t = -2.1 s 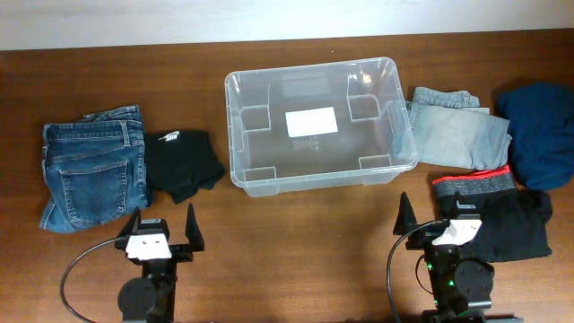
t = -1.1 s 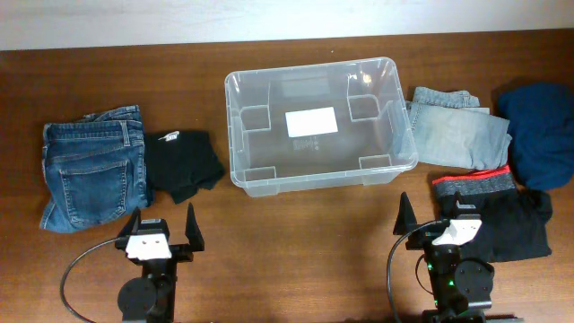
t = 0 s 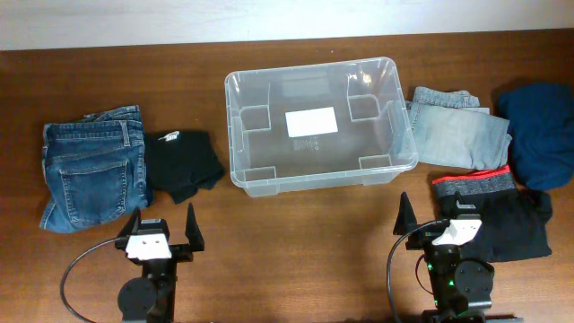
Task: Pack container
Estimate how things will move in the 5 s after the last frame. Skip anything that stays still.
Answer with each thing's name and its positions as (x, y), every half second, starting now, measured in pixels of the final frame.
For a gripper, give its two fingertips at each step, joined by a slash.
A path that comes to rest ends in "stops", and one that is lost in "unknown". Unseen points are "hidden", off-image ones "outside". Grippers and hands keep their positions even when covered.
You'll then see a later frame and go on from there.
robot's left gripper: (140, 210)/(189, 206) (140, 210)/(189, 206) (140, 210)/(189, 206) (140, 210)/(189, 206) (139, 209)/(188, 205) (141, 211)/(191, 209) (131, 160)/(185, 159) (101, 127)/(154, 120) (69, 181)/(112, 163) (73, 162)/(115, 154) (81, 167)/(121, 159)

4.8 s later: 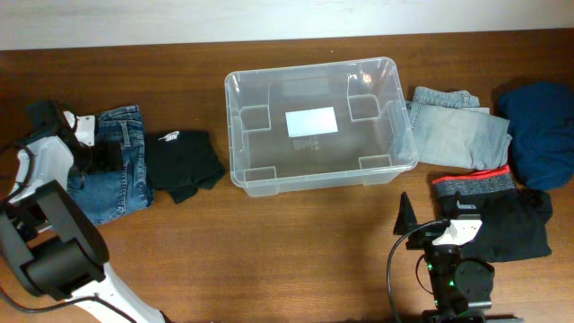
robot's left gripper: (78, 166)/(120, 158) (94, 164)/(111, 161) (95, 164)/(107, 162) (74, 160)/(115, 148) (65, 170)/(101, 139) (88, 218)/(109, 179) (86, 223)/(105, 182) (103, 238)/(113, 200) (102, 231)/(111, 197) (94, 217)/(95, 184) (91, 214)/(92, 182)

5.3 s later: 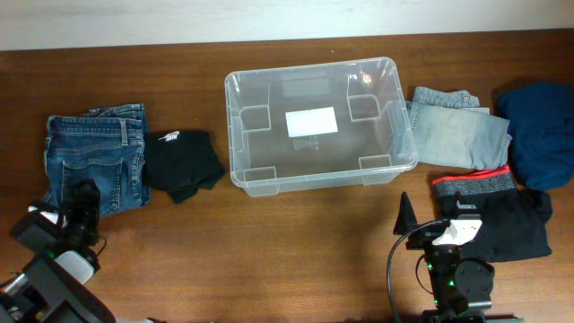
dark blue folded jeans: (95, 162) (95, 161) (98, 153) (117, 153) (137, 156) (117, 164) (93, 141) (132, 76) (216, 37) (285, 73) (289, 105)
black garment with white logo: (183, 164) (183, 164) (183, 163) (195, 168) (209, 176) (213, 186) stops
robot's left gripper: (94, 217)/(94, 183) (96, 217)/(97, 181) (97, 205)/(94, 174) (101, 196)/(100, 192) (124, 194)/(123, 189) (95, 189)/(95, 183) (72, 151)/(73, 146) (96, 72)/(98, 68) (197, 31)/(198, 29) (270, 57)/(272, 55) (268, 93)/(271, 91)

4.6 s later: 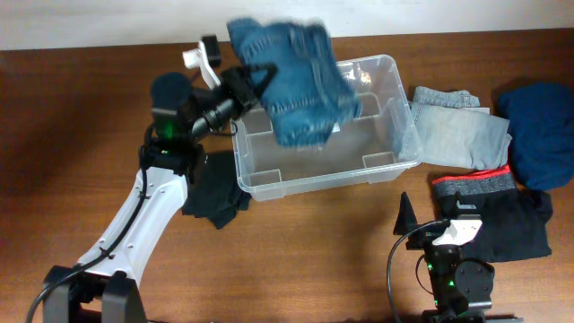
dark blue folded jeans: (296, 81) (287, 111) (272, 130) (258, 111) (345, 47) (345, 74) (363, 61) (371, 66) (367, 85) (353, 102) (340, 109)
robot's left gripper: (274, 74)/(276, 71) (266, 102)/(269, 100) (247, 119)/(251, 117) (244, 94)/(250, 93) (324, 35)/(330, 37) (337, 72)/(341, 72) (346, 52)/(351, 52) (358, 50)/(362, 49) (363, 52)/(367, 51) (336, 92)/(340, 90) (331, 83)/(336, 82)

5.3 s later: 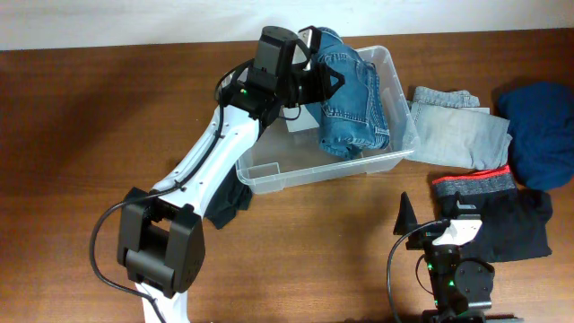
dark blue folded jeans: (350, 99) (344, 105) (330, 118) (323, 123) (318, 124) (317, 124) (315, 124) (310, 124) stops
robot's left gripper: (340, 78)/(345, 77) (338, 87)/(343, 86) (297, 106)/(306, 104) (264, 114)/(286, 111) (276, 96)/(276, 96) (288, 110)/(288, 110) (282, 130)/(282, 130) (275, 133)/(275, 133) (276, 128)/(276, 128) (220, 91)/(220, 91) (144, 136)/(187, 119)

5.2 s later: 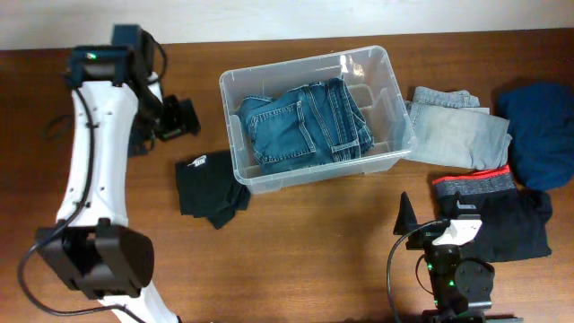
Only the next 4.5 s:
black garment with white logo: (213, 188) (213, 188) (213, 188) (213, 188) (213, 188) (208, 187) (205, 186) (205, 186) (204, 186) (200, 180)
robot's left gripper: (151, 154)/(196, 135) (185, 182)/(219, 163) (184, 189)/(221, 172) (180, 186)/(219, 173) (168, 183)/(207, 170) (148, 183)/(173, 173) (164, 173)/(189, 164) (182, 186)/(220, 171) (184, 189)/(213, 177) (189, 181)/(197, 179)

